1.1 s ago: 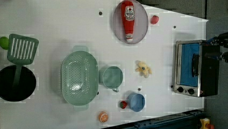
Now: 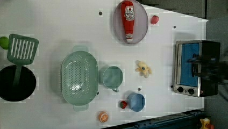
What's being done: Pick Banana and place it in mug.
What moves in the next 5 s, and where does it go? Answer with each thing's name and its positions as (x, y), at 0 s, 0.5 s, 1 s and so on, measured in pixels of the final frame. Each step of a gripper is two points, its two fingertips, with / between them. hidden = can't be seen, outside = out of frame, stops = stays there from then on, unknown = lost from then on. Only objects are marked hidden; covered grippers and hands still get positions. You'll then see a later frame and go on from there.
yellow peeled toy banana: (144, 69) (144, 69) (144, 69) (145, 70) (145, 70) (154, 70) (177, 72) (208, 74) (184, 77) (136, 81) (121, 80)
black robot gripper: (187, 61)/(193, 74) (156, 70)/(166, 74) (147, 69)/(158, 71) (141, 68)/(150, 71) (142, 68)/(145, 69) (152, 68)/(154, 69) (173, 69)/(176, 70) (205, 70)/(208, 72) (180, 73)/(183, 75) (134, 78)/(136, 79) (119, 78)/(121, 79)

